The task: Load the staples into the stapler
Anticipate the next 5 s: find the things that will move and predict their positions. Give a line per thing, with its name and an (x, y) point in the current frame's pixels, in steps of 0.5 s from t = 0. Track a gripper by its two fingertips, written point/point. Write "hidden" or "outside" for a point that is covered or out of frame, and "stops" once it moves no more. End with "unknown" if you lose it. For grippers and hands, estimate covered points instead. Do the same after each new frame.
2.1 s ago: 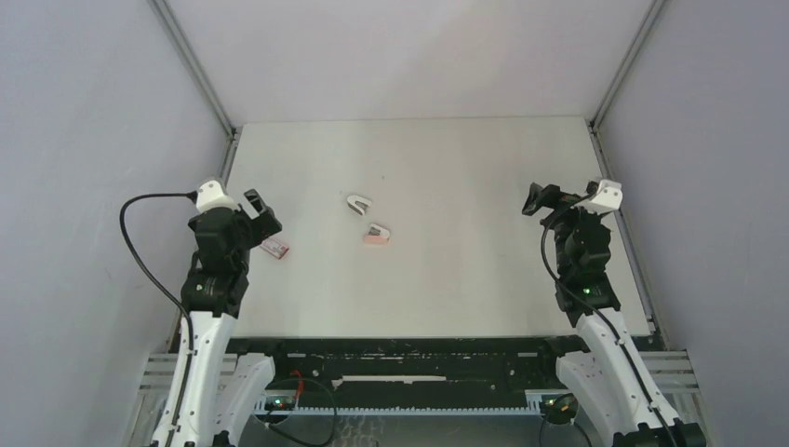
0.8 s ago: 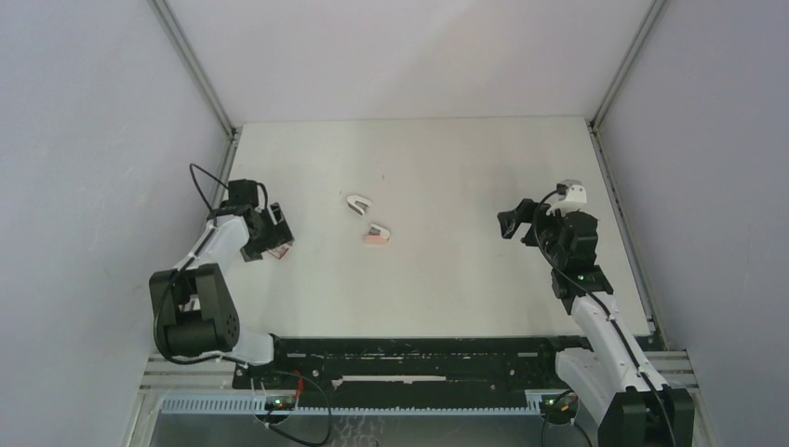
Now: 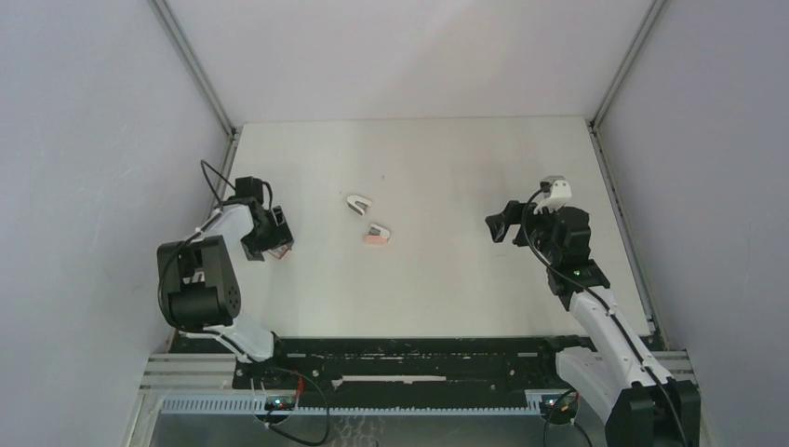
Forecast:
red and white staple box: (279, 248) (277, 247) (286, 243) (293, 241) (301, 240) (337, 244) (414, 280) stops
robot's left gripper: (265, 258)/(288, 248) (267, 253)/(288, 245) (278, 246)/(297, 241) (283, 241)/(305, 236) (293, 240)/(307, 238) (336, 230)/(346, 232) (416, 271)/(421, 281) stops
robot's right gripper: (487, 218)/(519, 216) (479, 217)/(510, 211) (474, 219)/(505, 213) (474, 220)/(505, 213) (473, 219)/(505, 212) (469, 220)/(497, 215) (454, 251)/(465, 253) (438, 270)/(442, 271) (432, 275)/(434, 276) stops

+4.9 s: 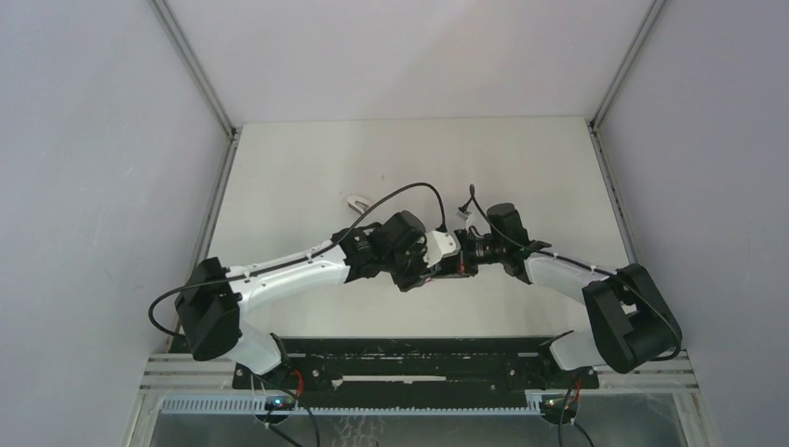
red and white staple box: (418, 279) (414, 287) (409, 293) stops
cardboard tray of staples: hidden (433, 283) (438, 282) (448, 274) (456, 268) stops
robot's left gripper: (418, 272)/(422, 283) (417, 281)/(421, 292) (412, 287)/(416, 298) (405, 275)/(415, 298) (339, 194)/(367, 207) (329, 210)/(349, 203) (351, 205)/(364, 199) (353, 208)/(364, 203) (356, 211)/(363, 207) (359, 208)/(361, 207) (355, 224)/(356, 224)
robot's right gripper: (430, 273)/(431, 273) (441, 276)/(441, 276) (447, 276)/(447, 276) (459, 273)/(460, 273) (475, 247)/(493, 254) (491, 224)/(513, 226) (490, 234)/(512, 236) stops

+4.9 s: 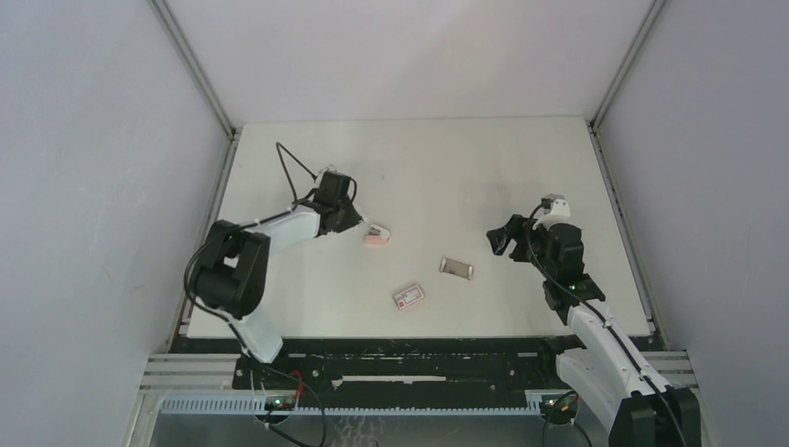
white mini stapler: (360, 217) (378, 226) (393, 232) (403, 237) (406, 241) (409, 246) (411, 247) (413, 252) (416, 272) (421, 296) (423, 307)
robot's left gripper: (355, 222)/(356, 221) (373, 234)/(374, 234) (397, 247)/(398, 247) (400, 250)/(401, 250) (398, 256)/(398, 256) (402, 257)/(403, 258) (401, 258)/(402, 259) (405, 267)/(406, 267) (410, 273)/(410, 273) (416, 263)/(416, 263) (399, 267)/(414, 269)
robot's right gripper: (488, 232)/(513, 235) (447, 236)/(469, 233) (403, 250)/(418, 246) (406, 251)/(409, 250) (416, 255)/(418, 255) (417, 256)/(420, 256) (418, 256)/(421, 256) (428, 244)/(431, 243) (426, 231)/(434, 231) (428, 221)/(442, 223) (423, 257)/(441, 250)

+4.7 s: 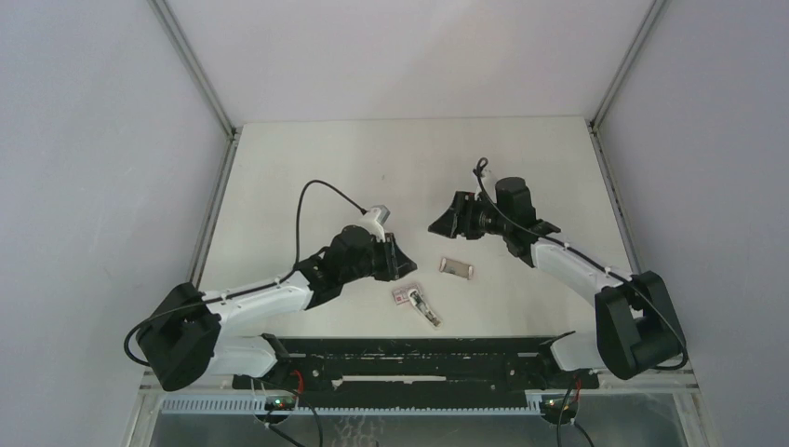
white mini stapler: (423, 307) (423, 307) (423, 307) (426, 307) (436, 277) (438, 243) (431, 231) stops
robot's left gripper: (411, 265)/(415, 265) (376, 254)/(396, 254) (323, 231)/(347, 227) (317, 231)/(342, 227) (308, 228)/(335, 226) (305, 227)/(332, 225) (300, 226)/(327, 223) (292, 223)/(320, 220) (274, 221)/(303, 215) stops
robot's right gripper: (430, 228)/(444, 228) (415, 284)/(434, 270) (409, 301)/(425, 287) (411, 303)/(417, 297) (422, 277)/(428, 271) (424, 223)/(429, 218) (421, 233)/(428, 226) (404, 211)/(418, 199) (378, 219)/(386, 212) (374, 223)/(378, 219) (373, 227)/(376, 224)

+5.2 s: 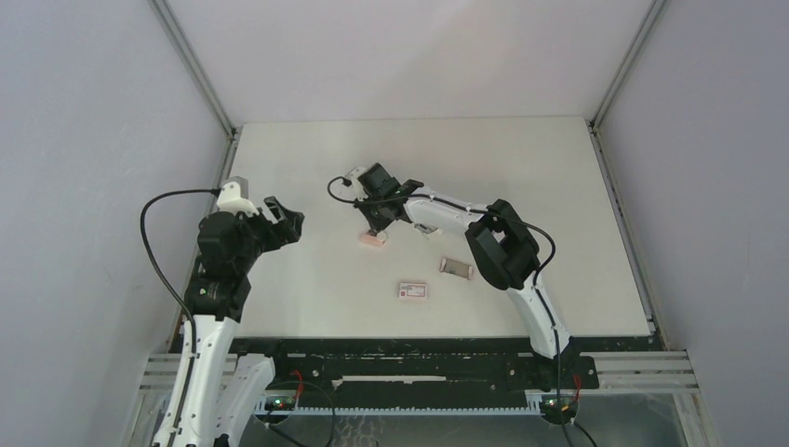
pink mini stapler: (374, 236) (381, 239) (388, 243) (387, 247) (386, 252) (385, 258) (384, 261) (382, 264) (378, 261) (375, 245) (392, 244)
robot's left gripper: (273, 221)/(300, 214) (330, 242)/(348, 235) (362, 240)/(377, 235) (377, 246)/(384, 243) (380, 249)/(384, 249) (383, 259)/(387, 263) (380, 261)/(383, 266) (378, 262)/(381, 267) (374, 252)/(378, 257) (370, 237)/(375, 241) (391, 240)/(396, 243)
robot's right gripper: (373, 226)/(374, 226) (387, 234)/(387, 234) (392, 231)/(393, 231) (383, 232)/(383, 231) (392, 230)/(402, 224) (406, 234)/(415, 230) (392, 254)/(398, 254) (392, 255)/(395, 255) (393, 270)/(396, 270) (420, 243)/(430, 242) (438, 255)/(450, 252)

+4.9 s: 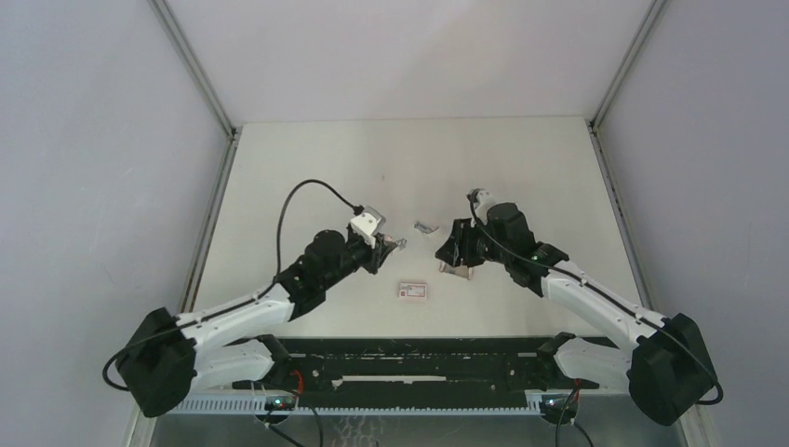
robot's left gripper: (390, 238)/(395, 242) (393, 244)/(398, 248) (389, 251)/(396, 257) (370, 237)/(393, 250) (374, 251)/(394, 255) (392, 279)/(410, 281) (413, 276)/(432, 278) (407, 276)/(430, 278) (398, 272)/(423, 276) (400, 263)/(425, 268) (401, 270)/(424, 276)
robot's right gripper: (437, 254)/(449, 251) (442, 252)/(455, 250) (440, 252)/(454, 250) (423, 257)/(440, 252) (402, 250)/(419, 247) (402, 245)/(420, 242) (410, 240)/(429, 237) (413, 239)/(434, 235) (403, 237)/(423, 233) (411, 226)/(431, 223) (429, 211)/(452, 208)

